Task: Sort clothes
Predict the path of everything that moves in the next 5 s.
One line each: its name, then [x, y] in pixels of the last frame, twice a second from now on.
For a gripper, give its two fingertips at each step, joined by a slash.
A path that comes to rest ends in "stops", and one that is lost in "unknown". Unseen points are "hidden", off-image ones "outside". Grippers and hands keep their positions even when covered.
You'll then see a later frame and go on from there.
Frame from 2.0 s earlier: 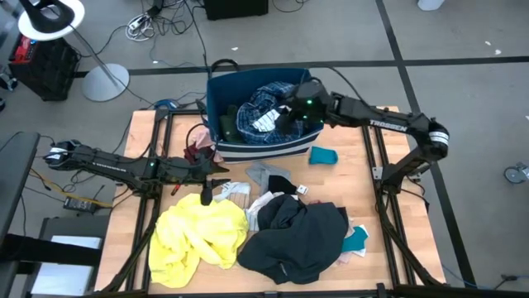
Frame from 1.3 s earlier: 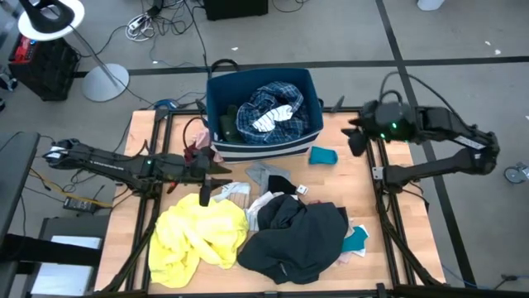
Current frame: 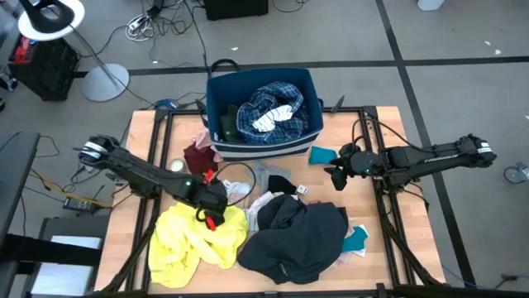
yellow garment: [196, 238] [197, 233] [198, 229] [226, 176] [226, 98] [229, 127] [232, 150] [232, 149] [231, 146] stops
robot's left gripper: [215, 201]/[218, 209] [214, 212]/[214, 212] [217, 180]/[217, 180] [225, 118]/[225, 118] [183, 5]/[183, 5] [235, 66]/[235, 66] [261, 115]/[263, 118] [250, 110]/[256, 119] [226, 112]/[234, 122] [213, 149]/[222, 158] [217, 163]/[225, 170]

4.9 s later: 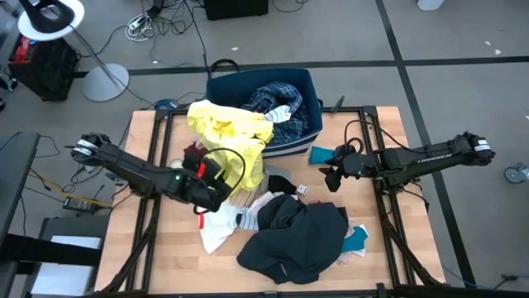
yellow garment: [231, 144] [231, 144] [231, 143] [241, 137] [242, 114] [248, 130] [250, 140] stops
robot's left gripper: [218, 162]/[226, 170] [220, 169]/[225, 173] [236, 162]/[236, 162] [235, 93]/[235, 93] [246, 34]/[246, 34] [252, 85]/[252, 85] [264, 116]/[266, 119] [263, 124]/[267, 129] [258, 108]/[262, 114] [245, 138]/[248, 144] [244, 167]/[247, 173]

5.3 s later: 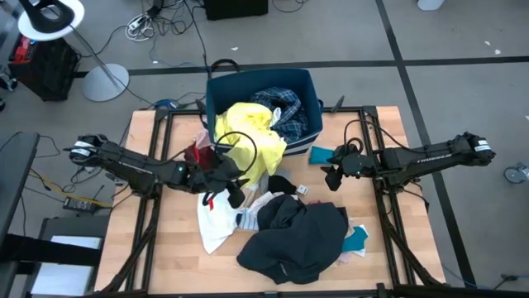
yellow garment: [250, 139] [250, 139] [250, 139] [250, 139] [250, 139] [250, 139] [250, 138] [246, 136] [246, 135] [242, 125] [249, 123]
robot's left gripper: [246, 173]/[250, 179] [256, 174]/[261, 180] [253, 174]/[257, 176] [259, 168]/[259, 168] [246, 175]/[246, 175] [240, 192]/[240, 192] [236, 195]/[236, 195] stops
robot's right gripper: [321, 168]/[326, 161] [321, 168]/[326, 161] [321, 168]/[326, 161] [321, 168]/[326, 161] [319, 169]/[324, 162] [292, 181]/[294, 171] [266, 172]/[269, 163] [258, 164]/[258, 164] [251, 146]/[251, 146] [259, 77]/[259, 77] [265, 98]/[265, 98]

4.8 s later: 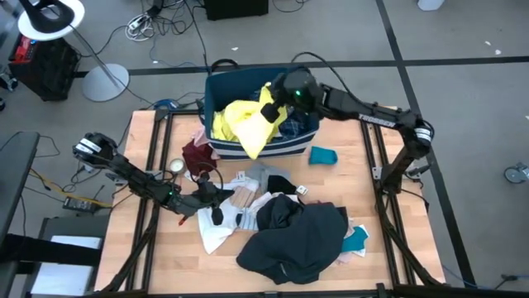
large black garment: [294, 240] [294, 240] [294, 240] [294, 240] [294, 240] [294, 240] [294, 240] [292, 240] [288, 230] [278, 172] [275, 100]
robot's right gripper: [268, 87]/[268, 87] [261, 111]/[261, 111] [265, 127]/[265, 126] [268, 108]/[272, 103] [298, 122]/[302, 114] [308, 180]/[310, 171] [300, 217]/[299, 207] [288, 222]/[288, 217] [283, 194]/[283, 193] [267, 119]/[267, 119] outside

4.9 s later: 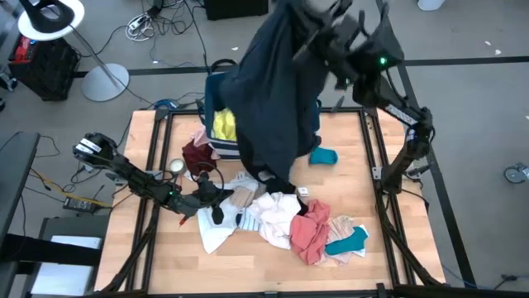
large black garment: [274, 94] [276, 126] [277, 142] [276, 144] [276, 143] [277, 142] [277, 142] [277, 142] [276, 142] [277, 139] [262, 107]
robot's right gripper: outside [261, 69]/[261, 68] [262, 122]/[263, 120] [259, 131]/[264, 126] [277, 96]/[282, 89] [305, 124]/[310, 114] [308, 160]/[313, 150] [290, 178]/[295, 170] [277, 170]/[277, 168] [263, 122]/[263, 122] [246, 43]/[246, 43]

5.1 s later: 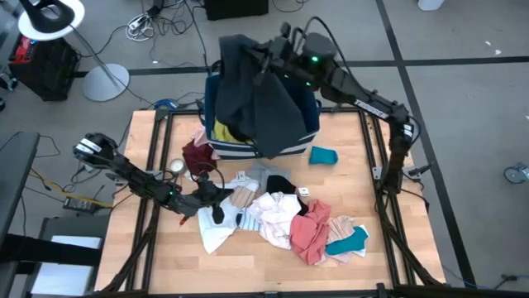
large black garment: [258, 99] [260, 117] stops
folded teal sock: [323, 156] [323, 156] [323, 156] [323, 156] [323, 156] [323, 156] [323, 156] [323, 156] [320, 157] [337, 141] [332, 103]
robot's right gripper: [243, 45]/[243, 45] [262, 112]/[262, 111] [257, 135]/[261, 131] [266, 109]/[271, 103] [295, 104]/[299, 96] [331, 135]/[336, 129] [328, 151]/[334, 147] [328, 152]/[334, 150] [326, 156]/[327, 156] [340, 134]/[340, 134] [337, 96]/[337, 96]

